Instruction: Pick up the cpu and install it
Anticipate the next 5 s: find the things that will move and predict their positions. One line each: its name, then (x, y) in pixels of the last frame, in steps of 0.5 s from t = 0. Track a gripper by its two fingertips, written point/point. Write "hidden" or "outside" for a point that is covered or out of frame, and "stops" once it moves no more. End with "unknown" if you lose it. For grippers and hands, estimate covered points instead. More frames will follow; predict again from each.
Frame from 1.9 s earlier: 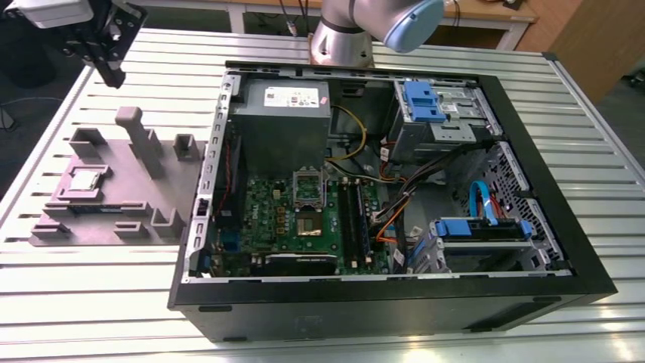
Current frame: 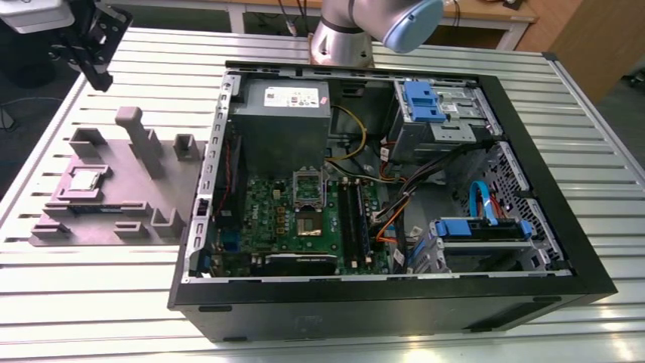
gripper: (110, 95)/(109, 95) (105, 100)/(105, 100) (102, 103)/(102, 103) (100, 106)/(100, 106) (97, 106)/(97, 106) (91, 107)/(91, 107) (87, 108)/(87, 108) (86, 108)/(86, 108) (84, 108)/(83, 108) (80, 108)/(80, 108) (78, 108)/(78, 108)

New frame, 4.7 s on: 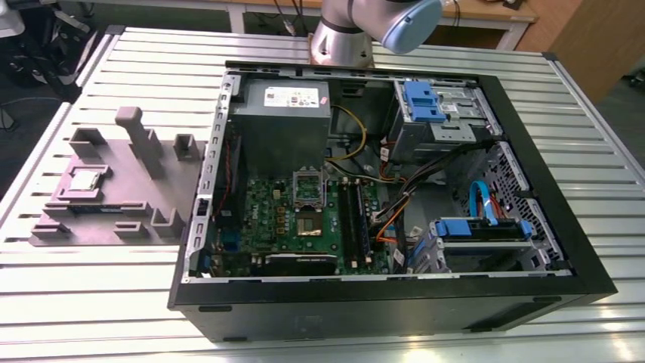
gripper: (79, 108)/(79, 108) (78, 108)/(77, 108) (77, 108)/(76, 108) (76, 108)/(76, 108) (75, 108)/(75, 108) (74, 108)/(74, 108) (71, 108)/(71, 108) (64, 109)/(64, 109) (51, 109)/(51, 109) (39, 110)/(38, 110) (35, 110)/(35, 110)

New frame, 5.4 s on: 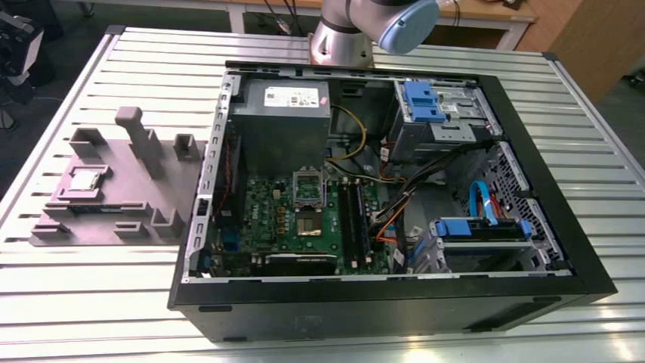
gripper: (35, 110)/(34, 110) (34, 110)/(34, 110) (37, 110)/(31, 110) (47, 110)/(20, 109) (53, 109)/(12, 107) (55, 108)/(9, 106) (56, 108)/(8, 108) (57, 110)/(9, 109) (57, 110)/(10, 110) stops

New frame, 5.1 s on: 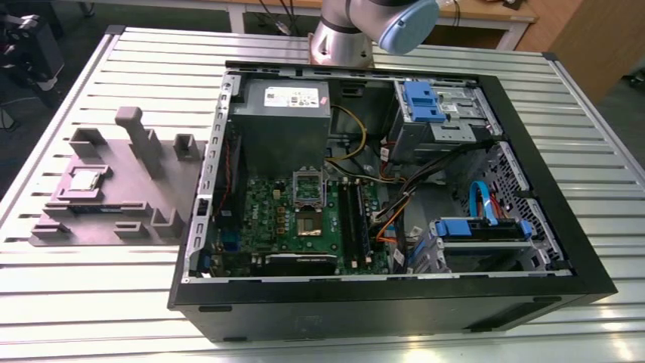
gripper: (60, 114)/(14, 114) (61, 115)/(15, 115) (62, 116)/(15, 116) (62, 116)/(15, 116) (64, 118)/(17, 118) (67, 124)/(22, 124) (71, 130)/(26, 130) (74, 135)/(30, 135) (74, 139)/(30, 140) (76, 144)/(33, 145) (77, 144)/(33, 146)

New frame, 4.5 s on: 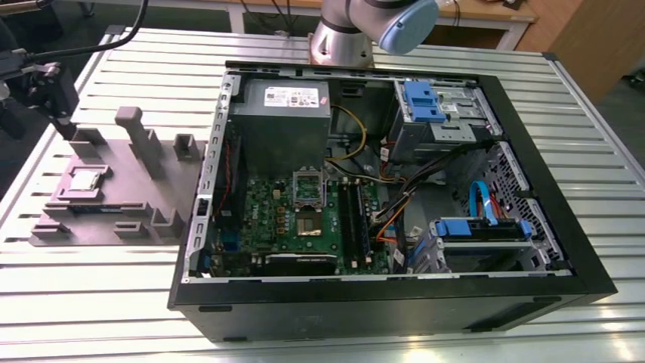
gripper: (76, 144)/(33, 145) (77, 144)/(33, 146) (77, 144)/(34, 146) (78, 145)/(35, 147) (79, 147)/(36, 149) (82, 151)/(40, 153) (86, 155)/(44, 157) (89, 159)/(48, 161) stops

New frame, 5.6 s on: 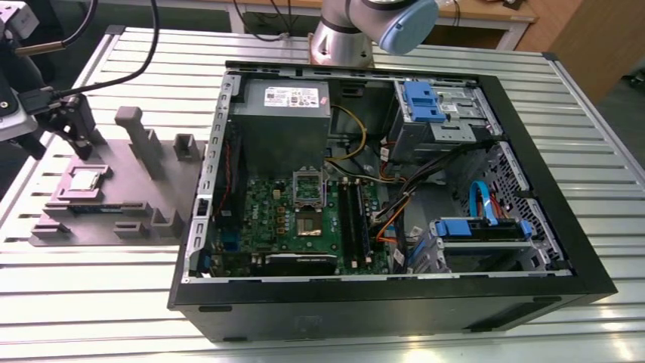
gripper: (92, 163)/(52, 164) (95, 165)/(56, 166) (95, 168)/(57, 169) (96, 172)/(58, 173) (97, 174)/(59, 176) (97, 175)/(59, 176) (97, 175)/(60, 176) (98, 176)/(61, 177) (100, 179)/(64, 180) (103, 182)/(67, 184) (105, 185)/(70, 185)

